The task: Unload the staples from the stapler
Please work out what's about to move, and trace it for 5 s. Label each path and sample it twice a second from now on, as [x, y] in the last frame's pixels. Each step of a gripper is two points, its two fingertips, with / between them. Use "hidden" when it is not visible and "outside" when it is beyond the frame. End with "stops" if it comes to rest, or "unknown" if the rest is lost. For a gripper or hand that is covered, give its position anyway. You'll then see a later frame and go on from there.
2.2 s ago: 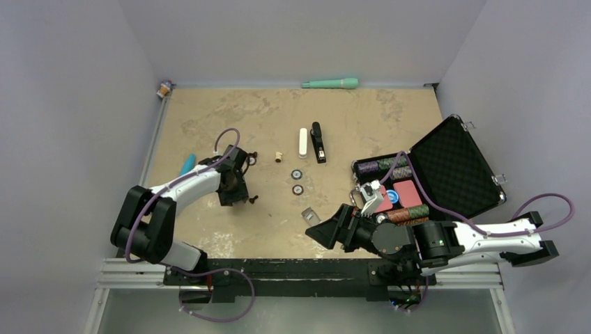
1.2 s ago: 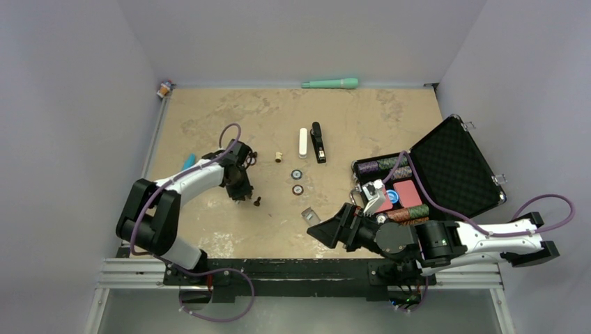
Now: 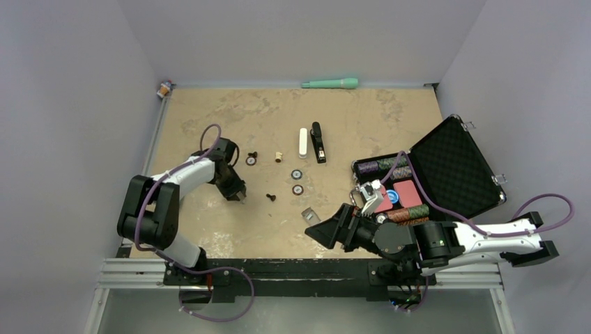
black chess pawn: [271, 197] [268, 198] [266, 200] [260, 201] [259, 201] [260, 201] [264, 201] [265, 200] [263, 201] hidden [262, 202]
robot's left gripper: [239, 199]/[244, 195] [249, 198]/[253, 196] [240, 203]/[247, 200] [243, 202]/[249, 201] [250, 209]/[254, 209] [244, 215]/[251, 214] [242, 221]/[252, 218] [246, 219]/[253, 215] [249, 216]/[255, 214] stops
robot's right gripper: [305, 230]/[322, 230] [308, 233]/[324, 232] [305, 235]/[322, 234] [302, 236]/[320, 235] [299, 237]/[317, 235] [294, 240]/[313, 237] [291, 240]/[310, 237] [290, 240]/[310, 237] [296, 238]/[314, 236] [299, 237]/[316, 236] [294, 240]/[313, 238]

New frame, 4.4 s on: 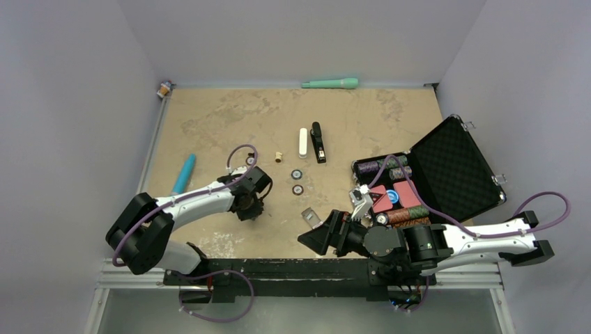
robot's left gripper: [250, 216]/[255, 214] [251, 217]/[257, 216] [252, 216]/[257, 216] [253, 216]/[256, 216] [257, 214]/[260, 214] [279, 212]/[282, 213] [302, 212]/[304, 213] [314, 216]/[316, 217] stops
robot's right gripper: [299, 237]/[316, 236] [295, 240]/[314, 237] [292, 240]/[312, 238] [292, 241]/[312, 238] [294, 240]/[313, 237] [302, 232]/[319, 231] [306, 227]/[323, 226] stops

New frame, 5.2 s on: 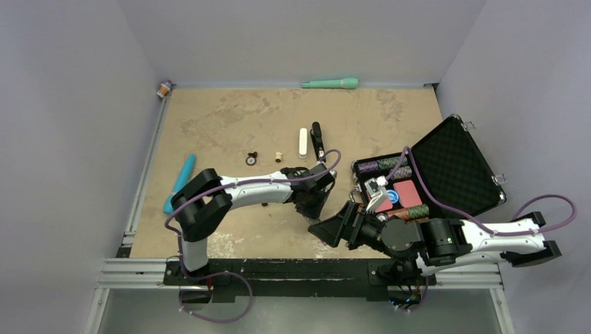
small staple box with sliding tray: [314, 221] [314, 221] [314, 221] [314, 221] [314, 221] [314, 221] [310, 223] [299, 226] [287, 230] stops
robot's left gripper: [312, 216]/[318, 219] [296, 201]/[304, 204] [277, 209]/[285, 212] [300, 207]/[306, 211] [306, 206]/[311, 209] [305, 208]/[307, 210] [304, 210]/[304, 210] [279, 216]/[279, 216] [262, 221]/[268, 223] [251, 211]/[251, 211] [254, 218]/[254, 218]
robot's right gripper: [308, 228]/[325, 226] [306, 227]/[323, 227] [308, 237]/[327, 244] [313, 238]/[333, 247] [318, 236]/[335, 245] [316, 237]/[335, 245] [315, 238]/[334, 245] [311, 240]/[332, 248] [318, 249]/[322, 250] [314, 238]/[314, 238] [311, 236]/[311, 236]

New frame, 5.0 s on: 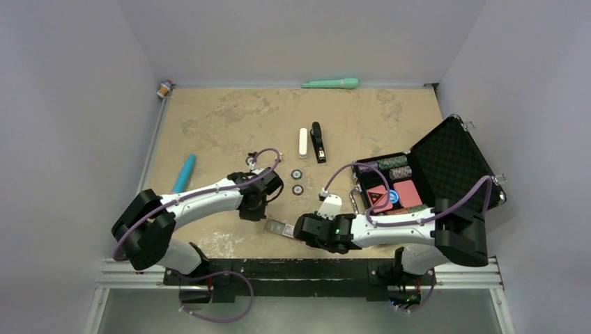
robot's left gripper: [254, 219]/[254, 219] [260, 220]/[260, 220] [266, 222]/[266, 222] [268, 222]/[268, 222] [270, 222]/[270, 222] [272, 224]/[272, 224] [273, 225]/[273, 225] [274, 225]/[274, 225] [267, 227]/[267, 227] [252, 216]/[259, 217] [223, 203]/[247, 208]
robot's right gripper: [311, 236]/[311, 236] [307, 234]/[307, 234] [305, 233]/[305, 233] [304, 233]/[304, 233] [303, 232]/[303, 232] [301, 232]/[301, 232] [298, 231]/[298, 231] [297, 230]/[297, 230] [296, 230]/[296, 230] [295, 227]/[295, 227] [277, 228]/[303, 227]

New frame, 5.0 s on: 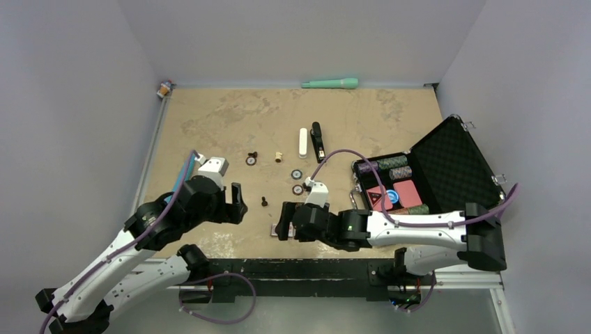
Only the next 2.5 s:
robot's left gripper: [221, 203]/[246, 208] [209, 200]/[237, 206] [205, 200]/[232, 207] stops
robot's right gripper: [277, 228]/[303, 228] [283, 220]/[306, 218] [325, 204]/[338, 202] [361, 198]/[368, 198] [368, 198]/[374, 198] [367, 199]/[372, 199]

